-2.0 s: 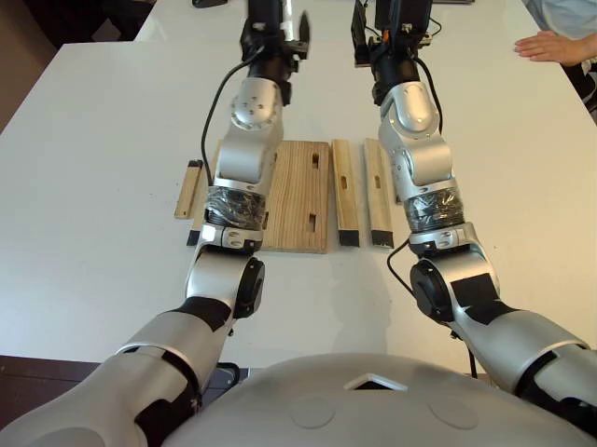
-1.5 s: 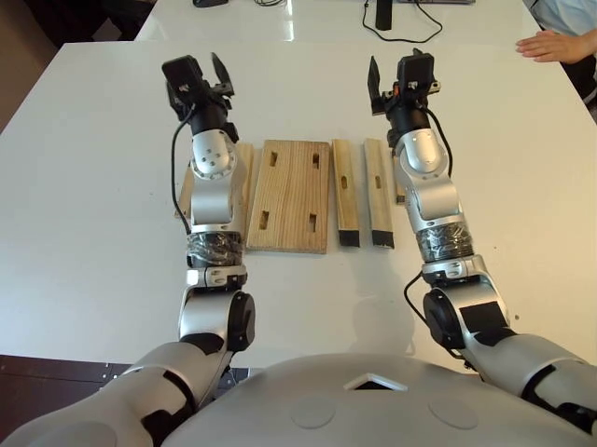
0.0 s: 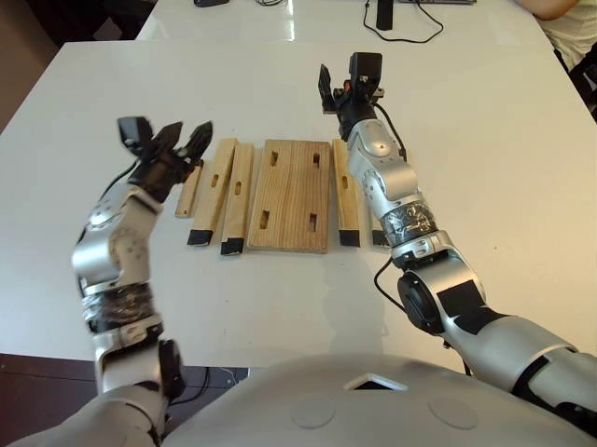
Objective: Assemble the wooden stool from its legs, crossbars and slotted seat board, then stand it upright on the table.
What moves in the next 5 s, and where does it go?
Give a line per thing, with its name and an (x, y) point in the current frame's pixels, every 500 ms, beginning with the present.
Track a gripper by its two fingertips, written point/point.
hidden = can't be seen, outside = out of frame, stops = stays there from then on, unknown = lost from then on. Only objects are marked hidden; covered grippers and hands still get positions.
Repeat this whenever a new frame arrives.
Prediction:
short wooden crossbar: (188, 189) (189, 189) (189, 187) (189, 182) hidden hidden hidden hidden (328, 12) (392, 109) (387, 156)
left gripper: (182, 122)/(211, 121) (162, 196)/(189, 198) (173, 200)/(194, 205) (175, 199)/(189, 202) outside outside (289, 0)/(307, 0) (293, 7)/(307, 16) (296, 46)/(328, 61) (283, 108)/(302, 117) (278, 49)/(318, 47)
right gripper: (323, 63)/(364, 57) (327, 57)/(369, 52) (328, 61)/(370, 54) (330, 57)/(372, 51) outside outside outside outside outside (366, 90)/(371, 72) (365, 145)/(366, 128)

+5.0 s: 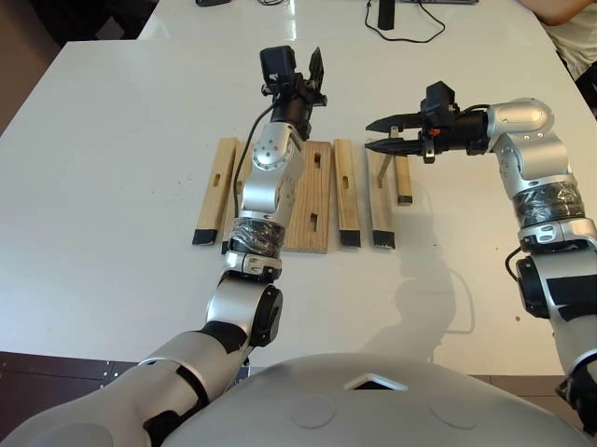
short wooden crossbar: (387, 156) (390, 161) (394, 159) (396, 149) (396, 147) (396, 147) (395, 147) (390, 144) (385, 142) (380, 140) (385, 129)
wooden leg with black tip: (378, 193) (379, 193) (382, 189) (382, 180) (382, 178) (382, 178) (382, 177) (379, 175) (377, 172) (375, 169) (376, 159)
left gripper: (278, 49)/(318, 47) (281, 53)/(323, 50) (282, 55)/(324, 52) (282, 57)/(324, 53) (279, 57)/(323, 53) (280, 58)/(323, 54) (279, 60)/(322, 55) (276, 60)/(318, 55) stops
right gripper: (365, 145)/(366, 128) (370, 150)/(372, 134) (379, 149)/(383, 132) (387, 146)/(396, 126) (380, 114)/(393, 91) (360, 88)/(377, 65) (346, 76)/(367, 53) (353, 115)/(377, 97) (361, 154)/(388, 141) (367, 186)/(396, 176) (371, 178)/(394, 171)

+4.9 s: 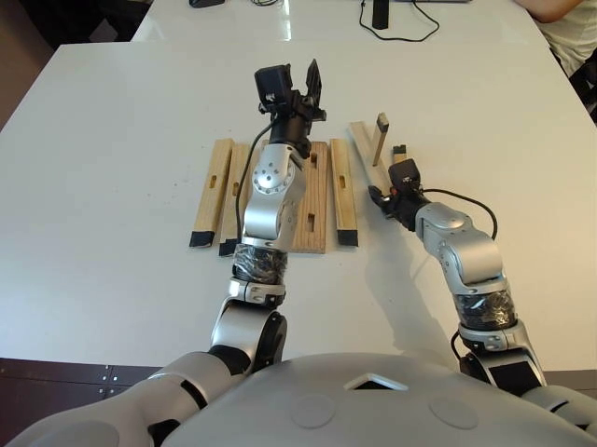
slotted wooden seat board: (290, 195) (290, 195) (290, 195) (290, 195) (290, 195) (290, 195) (290, 195) (290, 195) (296, 197) (310, 198) (311, 198)
short wooden crossbar: (379, 140) (410, 88) (452, 5) (440, 50) (427, 96) (381, 117) (326, 132) (272, 147) (273, 163) (297, 174) (305, 183)
wooden leg with black tip: (373, 169) (385, 119) (392, 63) (364, 102) (337, 141) (298, 151) (256, 153) (214, 155) (217, 170) (236, 178) (243, 182)
left gripper: (273, 65)/(314, 59) (276, 57)/(298, 47) (304, 5)/(295, 0) (326, 53)/(325, 57) (348, 102)/(355, 114) (318, 119)/(327, 135) (275, 128)/(285, 147) (232, 137)/(243, 159) (235, 153)/(244, 178) (257, 161)/(265, 187) (267, 166)/(271, 193)
right gripper: (369, 186)/(392, 178) (379, 143)/(403, 142) (400, 109)/(420, 100) (389, 156)/(402, 137) (378, 203)/(385, 175) (375, 201)/(382, 174) (373, 186)/(382, 162) (372, 171)/(382, 151) (370, 168)/(382, 148) (375, 167)/(387, 146) (375, 161)/(387, 142)

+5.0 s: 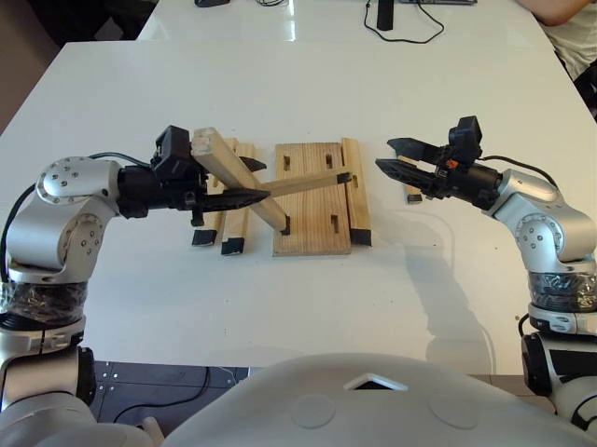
slotted wooden seat board: (311, 198) (307, 195) (309, 187) stops
short wooden crossbar: (305, 183) (310, 196) (312, 187) (310, 186) stops
wooden leg with black tip: (215, 191) (215, 191) (215, 191) (215, 191) (215, 190) hidden hidden hidden (310, 15) (331, 23) (343, 6)
left gripper: (267, 166)/(271, 193) (276, 177)/(277, 205) (275, 175)/(278, 203) (244, 190)/(255, 208) (212, 205)/(233, 214) outside outside outside (260, 41)/(284, 94) (269, 51)/(291, 101) (266, 19)/(286, 69)
right gripper: (375, 161)/(387, 142) (368, 166)/(380, 147) (364, 164)/(377, 147) (369, 161)/(384, 146) (374, 158)/(391, 144) outside outside outside (378, 0)/(391, 0) (368, 0)/(382, 0) outside

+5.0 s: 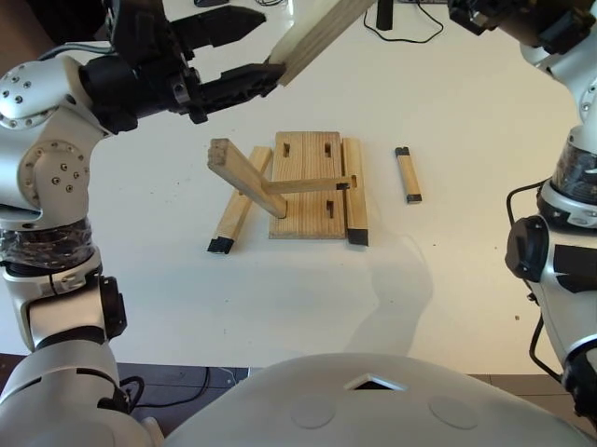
slotted wooden seat board: (308, 184) (308, 184) (306, 184) (305, 183) (304, 180) (314, 174) (320, 168) (319, 165) (317, 163) (323, 166) (327, 165)
short wooden crossbar: (307, 185) (307, 185) (305, 185) (303, 182) (301, 178) (311, 167) (315, 158) (312, 154) (311, 154) (322, 159) (329, 156)
wooden leg with black tip: (248, 180) (248, 180) (247, 179) (245, 176) (242, 171) (253, 161) (259, 152) (257, 145) (255, 142) (270, 146) (280, 143)
wooden leg with black tip: (343, 5) (382, 117) (382, 158) (378, 170) (372, 167) (370, 159) (367, 152) (364, 148) (362, 145) (373, 149) (381, 145)
wooden leg with black tip: (355, 191) (355, 191) (355, 191) (355, 191) (355, 191) (359, 191) (361, 190) (361, 190) (360, 190) (373, 193) (380, 194)
left gripper: (266, 17)/(285, 67) (136, 36)/(168, 37) (97, 74)/(119, 60) (94, 88)/(112, 69) (109, 90)/(127, 71) (247, 62)/(279, 84) (319, 88)/(350, 115) (306, 138)/(325, 141) outside (244, 95)/(251, 93) (243, 116)/(250, 114)
right gripper: outside (356, 119)/(365, 93) (357, 167)/(361, 139) (353, 180)/(356, 152) (348, 176)/(351, 148) (344, 168)/(348, 142) (341, 161)/(345, 136) (338, 157)/(342, 132) (337, 155)/(340, 129) (350, 160)/(351, 134) (371, 144)/(378, 109)

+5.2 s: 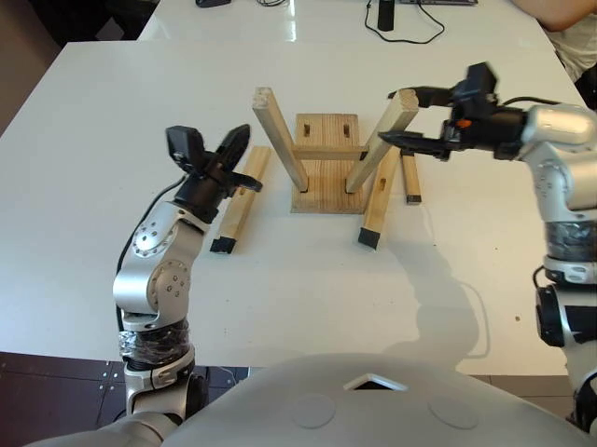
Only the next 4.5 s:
slotted wooden seat board: (327, 163) (324, 163) (322, 163) (327, 163) (333, 160) (332, 158) (332, 158) (332, 156) (321, 181) (315, 199)
short wooden crossbar: (329, 153) (326, 153) (322, 152) (329, 151) (336, 147) (335, 145) (336, 145) (334, 146) (287, 162) (261, 175)
short wooden crossbar: (409, 174) (409, 174) (409, 174) (409, 174) hidden (409, 174) (409, 174) (409, 174) (433, 187) (449, 201)
wooden leg with black tip: (281, 141) (277, 142) (272, 137) (280, 137) (288, 132) (287, 131) (288, 132) (287, 132) (253, 132) (236, 139)
wooden leg with black tip: (382, 142) (378, 142) (373, 144) (380, 142) (387, 138) (386, 135) (387, 135) (385, 136) (324, 179) (292, 209)
wooden leg with black tip: (380, 194) (377, 194) (377, 194) (378, 194) (380, 194) (382, 194) (382, 194) (382, 194) (388, 200) (391, 207)
left gripper: (243, 127)/(249, 125) (202, 118)/(209, 115) (225, 110)/(231, 109) (223, 107)/(229, 106) (229, 85)/(237, 83) (181, 33)/(190, 31) (272, 10)/(281, 11) (210, 33)/(218, 33) (249, 170)/(254, 172) (293, 246)/(296, 250)
right gripper: (378, 134)/(388, 95) (416, 95)/(441, 85) (436, 104)/(444, 104) (449, 103)/(457, 103) (436, 81)/(444, 81) (466, 10)/(476, 11) (399, 2)/(406, 1) (411, 53)/(416, 48) (324, 172)/(325, 166) (321, 162)/(322, 157)

